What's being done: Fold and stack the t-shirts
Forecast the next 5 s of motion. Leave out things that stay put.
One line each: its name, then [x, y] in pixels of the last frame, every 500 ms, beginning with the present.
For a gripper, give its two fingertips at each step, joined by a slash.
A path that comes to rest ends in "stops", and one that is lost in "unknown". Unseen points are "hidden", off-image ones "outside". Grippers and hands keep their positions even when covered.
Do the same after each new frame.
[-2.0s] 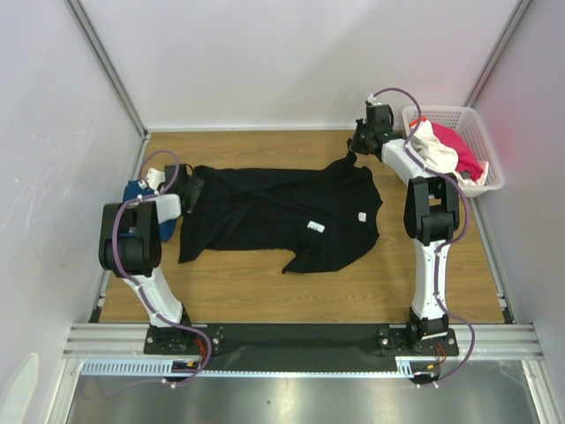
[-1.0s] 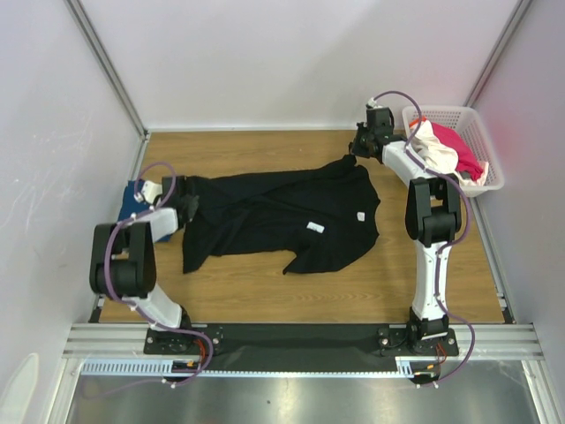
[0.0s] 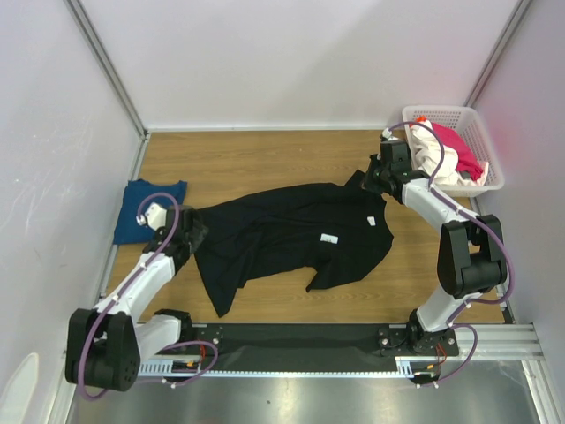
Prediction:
black t-shirt: [294, 235] [294, 235] [294, 235] [294, 235] [294, 235] [294, 235] [295, 233] [295, 225] [296, 194] [296, 168] [298, 169]
robot's left gripper: [193, 241]/[202, 229] [197, 242]/[203, 232] [199, 243]/[204, 236] [199, 247]/[205, 239] [201, 245]/[202, 243] [199, 242]/[199, 242] [198, 214]/[198, 214] [192, 180]/[192, 180] [180, 120]/[180, 120] [171, 91]/[171, 91] [120, 105]/[120, 105]
robot's right gripper: [363, 184]/[363, 184] [363, 184]/[363, 184] [364, 184]/[364, 184] [364, 184]/[364, 184] [364, 184]/[364, 184] [364, 184]/[364, 184] [365, 174]/[365, 174] [370, 141]/[370, 141] [390, 85]/[390, 85] [413, 49]/[413, 49] [451, 67]/[451, 67]

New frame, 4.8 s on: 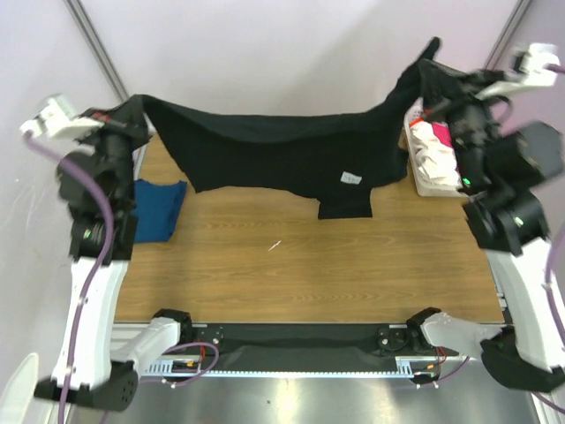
black t-shirt: [296, 152] [304, 205] [296, 251] [298, 249] [297, 228] [295, 213] [295, 211] [296, 216] [296, 222] [296, 225] [296, 227]
robot's left gripper: [136, 95]/[136, 95] [68, 146]/[68, 146] [155, 140]/[155, 140] [192, 164]/[192, 164] [194, 147]/[194, 147] [203, 129]/[203, 129] [200, 135]/[200, 135] [194, 150]/[194, 150] [197, 162]/[197, 162] [197, 176]/[197, 176] [195, 182]/[195, 182]
robot's right gripper: [429, 59]/[429, 59] [531, 85]/[531, 85] [428, 112]/[428, 112] [381, 140]/[381, 140] [361, 119]/[361, 119] [356, 106]/[356, 106] [362, 117]/[362, 117] [371, 128]/[371, 128] [371, 151]/[371, 151] [367, 175]/[367, 175] [370, 181]/[370, 181]

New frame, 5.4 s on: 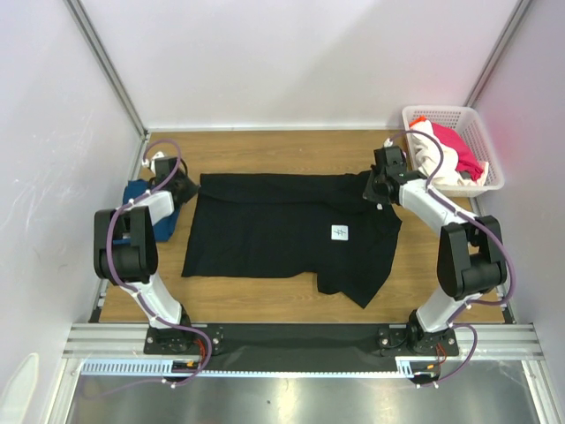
robot's left gripper: [196, 190]/[196, 190] [190, 197]/[199, 188] [198, 156]/[221, 145] [277, 179]/[299, 178] [314, 195]/[336, 195] [326, 209]/[347, 210] [323, 210]/[346, 211] [323, 210]/[346, 211] [328, 216]/[348, 213] [339, 224]/[353, 212] [346, 221]/[356, 206]
robot's right gripper: [368, 197]/[368, 197] [360, 200]/[379, 205] [363, 174]/[386, 181] [357, 202]/[371, 206] [372, 205]/[388, 211] [368, 217]/[381, 226] [368, 212]/[380, 220] [370, 218]/[376, 222] [374, 213]/[374, 213] [375, 195]/[375, 195] [375, 194]/[375, 194]

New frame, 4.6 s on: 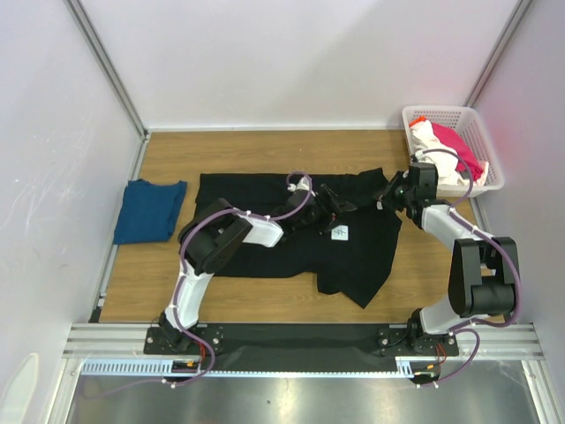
robot's left gripper: [343, 221]/[355, 208] [349, 220]/[357, 204] [348, 215]/[355, 199] [341, 207]/[350, 191] [337, 199]/[346, 184] [336, 200]/[337, 198] [339, 202]/[339, 202] [330, 212]/[344, 201] [295, 178]/[315, 172] [258, 197]/[265, 194] [243, 205]/[255, 199]
robot's right gripper: [375, 195]/[375, 195] [375, 192]/[375, 192] [376, 185]/[376, 185] [375, 184]/[375, 184] [375, 185]/[375, 185] [374, 188]/[374, 188] [374, 197]/[374, 197] [371, 218]/[383, 225] [370, 186]/[380, 191] [354, 200]/[355, 201] [353, 202]/[355, 202]

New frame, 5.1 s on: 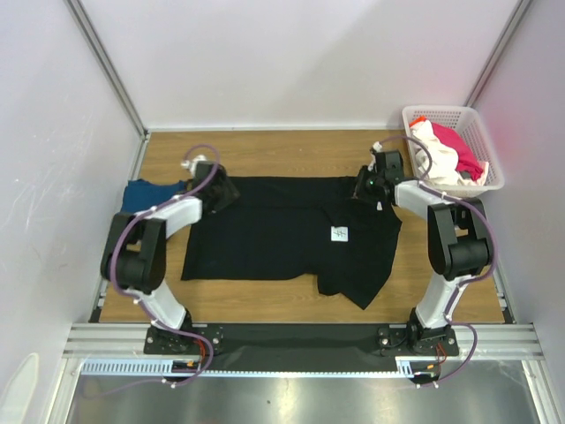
black t-shirt: [296, 231] [296, 231] [296, 231] [296, 231] [296, 231] [296, 231] [296, 231] [296, 231] [296, 228] [298, 221] [298, 211]
robot's left gripper: [226, 202]/[238, 194] [188, 213]/[198, 202] [189, 208]/[198, 198] [193, 203]/[195, 200] [192, 200]/[192, 200] [190, 199]/[190, 199] [180, 209]/[194, 194] [218, 165]/[218, 165] [230, 187]/[230, 187] [229, 176]/[229, 176] [234, 164]/[234, 164]
robot's right gripper: [347, 196]/[350, 197] [340, 190]/[343, 191] [342, 190]/[345, 191] [343, 193]/[346, 194] [345, 195]/[348, 196] [345, 197]/[348, 198] [346, 198]/[354, 200] [353, 187]/[354, 187] [355, 191]/[355, 191] [354, 181]/[355, 182] [354, 174]/[355, 175]

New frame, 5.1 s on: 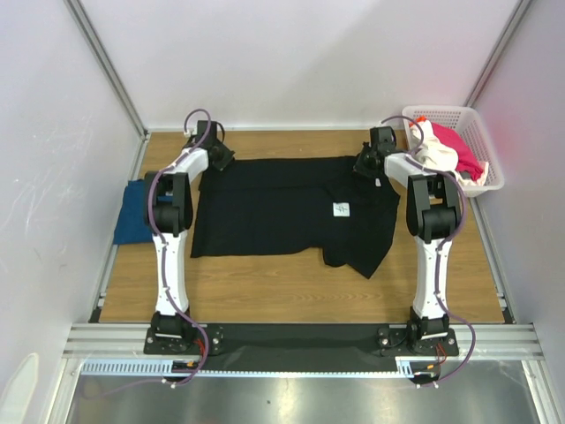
black t-shirt: [298, 208] [299, 206] [299, 206] [299, 206] [299, 206] [299, 206] [299, 207] [298, 212] [297, 214] [298, 220] [298, 223]
robot's left gripper: [234, 162]/[234, 162] [221, 161]/[235, 149] [201, 197]/[221, 182] [295, 247]/[318, 247] [322, 256]/[342, 253] [333, 256]/[333, 256] [328, 255]/[328, 255] [324, 261]/[324, 261] [326, 266]/[326, 266] [328, 264]/[328, 264] [297, 275]/[317, 277]
robot's right gripper: [354, 172]/[355, 173] [351, 159]/[362, 163] [366, 190]/[390, 199] [376, 253]/[397, 266] [376, 251]/[394, 262] [373, 257]/[391, 267] [365, 259]/[383, 267] [367, 261]/[377, 266] [373, 256]/[374, 257] [375, 250]/[375, 251] [374, 234]/[384, 239]

